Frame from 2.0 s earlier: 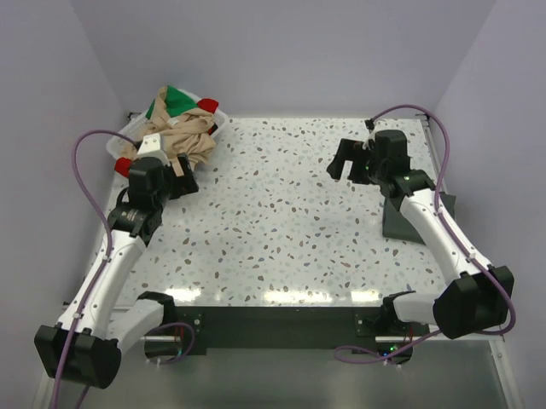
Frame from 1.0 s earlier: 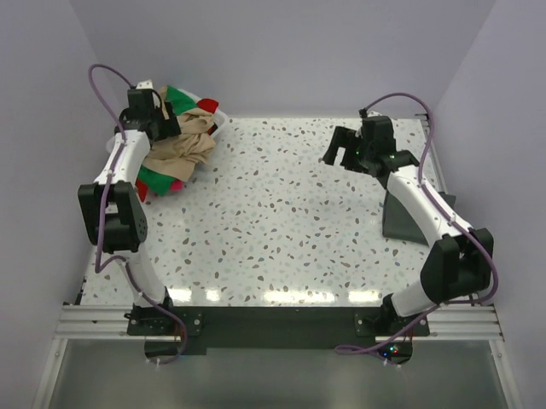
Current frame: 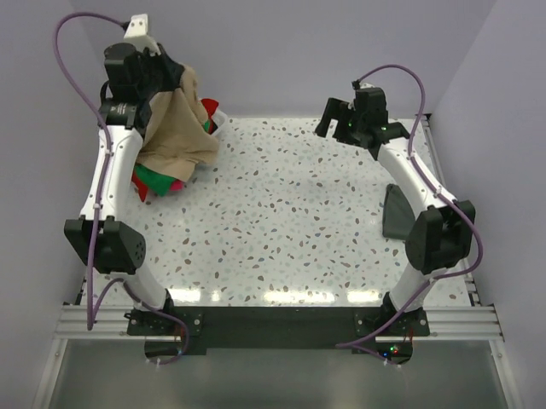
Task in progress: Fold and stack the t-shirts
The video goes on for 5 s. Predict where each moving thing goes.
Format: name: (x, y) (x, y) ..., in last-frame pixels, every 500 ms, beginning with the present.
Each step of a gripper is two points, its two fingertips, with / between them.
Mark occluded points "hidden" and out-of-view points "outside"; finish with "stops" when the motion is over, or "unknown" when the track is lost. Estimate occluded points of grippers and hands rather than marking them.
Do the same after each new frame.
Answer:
tan t-shirt: (177, 130) (255, 132) (274, 232) (275, 233) (275, 233) (275, 233) (274, 233) (275, 224) (282, 181) (286, 163) (285, 187)
robot's left gripper: (183, 66)/(183, 66) (221, 67)/(222, 67) (216, 208)/(233, 204) (217, 225)/(233, 222) (257, 218)/(273, 221) (267, 229)/(283, 230) (271, 232)/(276, 232) (267, 194)/(267, 194) (269, 82)/(269, 82) (229, 146)/(244, 143) (250, 224)/(266, 227)
robot's right gripper: (317, 130)/(343, 137) (328, 148)/(355, 153) (338, 198)/(365, 203) (301, 226)/(326, 229) (316, 223)/(338, 229) (325, 223)/(344, 230) (325, 228)/(339, 233) (332, 217)/(332, 217) (360, 106)/(360, 106) (270, 211)/(285, 210) (301, 205)/(317, 209)

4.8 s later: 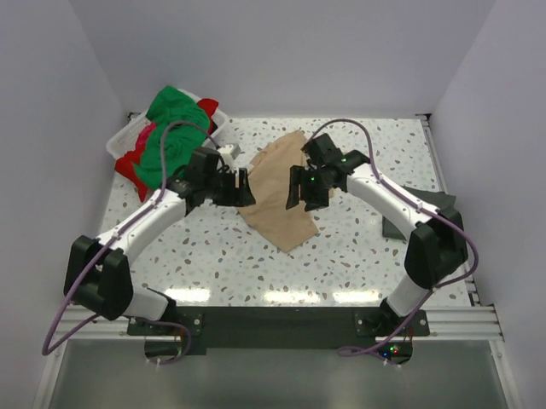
tan t-shirt: (284, 187) (287, 187) (287, 187) (288, 196) (288, 205) (288, 205) (288, 205) stops
robot's left gripper: (239, 200)/(255, 201) (257, 220)/(274, 222) (263, 217)/(279, 217) (247, 205)/(264, 203) (232, 189)/(251, 191) (220, 233)/(235, 233) (229, 235)/(235, 234) (214, 206)/(231, 205) (206, 246)/(219, 244) (208, 240)/(217, 239) (213, 238)/(217, 238)
robot's right gripper: (287, 207)/(304, 210) (316, 186)/(336, 192) (308, 167)/(324, 170) (318, 208)/(319, 208) (313, 206)/(328, 210) (356, 223)/(369, 228) (357, 241)/(367, 246) (357, 239)/(366, 243) stops

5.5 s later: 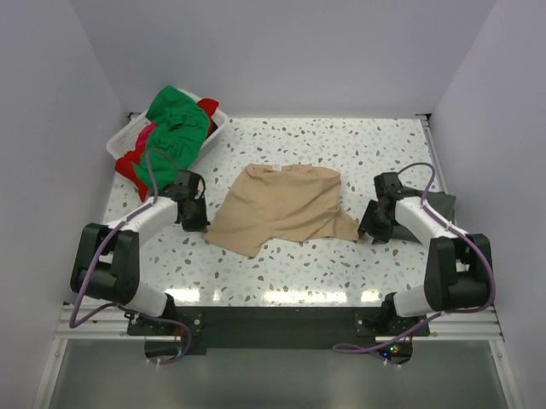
tan t-shirt: (282, 206) (281, 206) (281, 205) (281, 205) (281, 205) (281, 205) (281, 205) (298, 188) (302, 148) (291, 146) (289, 167)
robot's left gripper: (206, 230)/(206, 230) (204, 222)/(204, 222) (205, 222)/(205, 222) (205, 222)/(205, 222) (205, 222)/(205, 222) (206, 221)/(206, 221) (206, 222)/(206, 222) (215, 199)/(215, 199) (204, 61)/(204, 61) (140, 6)/(140, 6) (211, 23)/(211, 23)
robot's right gripper: (360, 237)/(372, 242) (359, 239)/(368, 244) (357, 244)/(365, 249) (353, 245)/(361, 249) (352, 239)/(360, 244) (352, 238)/(361, 243) (352, 242)/(361, 246) (361, 225)/(361, 225) (391, 105)/(391, 105) (455, 78)/(455, 78) (401, 86)/(401, 86)

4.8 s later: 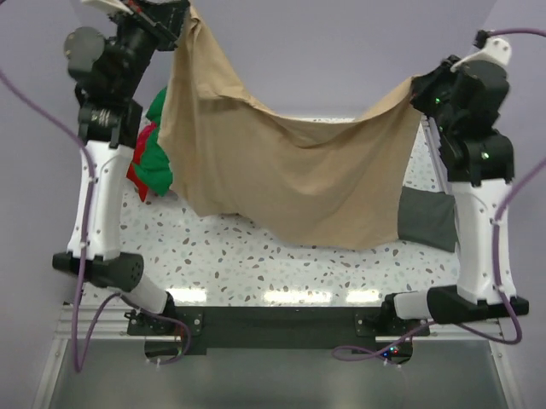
tan t-shirt: (283, 162) (301, 132) (306, 113) (286, 190) (286, 204) (287, 207) (287, 207) (286, 204) (283, 190) (283, 184) (283, 185)
robot's left gripper: outside (209, 18)/(209, 18) outside outside (234, 108)/(247, 105) (234, 138)/(248, 137) (227, 199)/(241, 197) (226, 198)/(240, 196) (232, 176)/(246, 174) (230, 174)/(246, 173) (194, 230)/(207, 224)
robot's right gripper: (419, 79)/(419, 79) (412, 73)/(412, 73) (498, 70)/(498, 70) (450, 94)/(450, 94) (353, 133)/(376, 142) (333, 153)/(357, 159) (326, 212)/(350, 220) (322, 211)/(344, 220) (315, 195)/(337, 205) (316, 190)/(339, 199) (318, 186)/(341, 193)

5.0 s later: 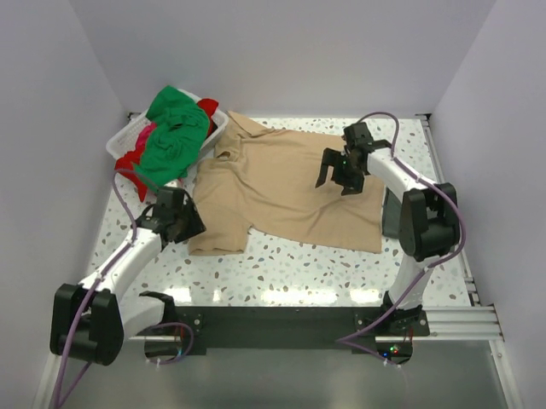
tan t-shirt: (283, 185) (283, 185) (283, 185) (283, 185) (284, 185) (284, 185) (284, 185) (284, 189) (283, 198) stops
robot's left gripper: (192, 233)/(205, 228) (185, 250)/(194, 244) (187, 252)/(192, 248) (193, 251)/(193, 251) (192, 233)/(192, 233) (190, 231)/(190, 231) (186, 230)/(186, 230) (180, 223)/(180, 223) (171, 241)/(171, 241) (180, 247)/(180, 247) (190, 210)/(190, 210)
robot's right gripper: (318, 186)/(341, 193) (319, 198)/(343, 205) (321, 201)/(345, 208) (348, 217)/(371, 227) (376, 245)/(388, 252) (376, 251)/(384, 256) (378, 252)/(378, 252) (381, 256)/(381, 256) (383, 267)/(383, 267) (379, 273)/(379, 273) (374, 250)/(374, 250)

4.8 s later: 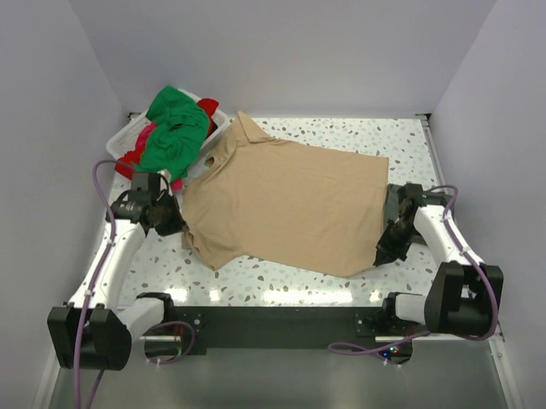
tan t-shirt: (283, 203) (284, 193) (285, 187) (286, 185) (286, 184) (286, 184) (286, 185) (283, 200) (282, 218) stops
robot's left gripper: (188, 228)/(188, 228) (197, 183)/(197, 183) (210, 158)/(210, 158) (208, 150)/(208, 150) (208, 149)/(209, 148) (216, 156)/(230, 153) (215, 196)/(229, 192) (208, 215)/(223, 211) (203, 239)/(218, 233) (215, 243)/(226, 239) (217, 236)/(227, 233)
robot's right gripper: (375, 264)/(375, 264) (373, 232)/(373, 232) (380, 224)/(380, 224) (383, 217)/(383, 217) (383, 211)/(383, 211) (372, 188)/(387, 200) (341, 211)/(357, 221) (341, 228)/(356, 238) (345, 252)/(361, 263) (346, 250)/(363, 261) (346, 247)/(363, 259)

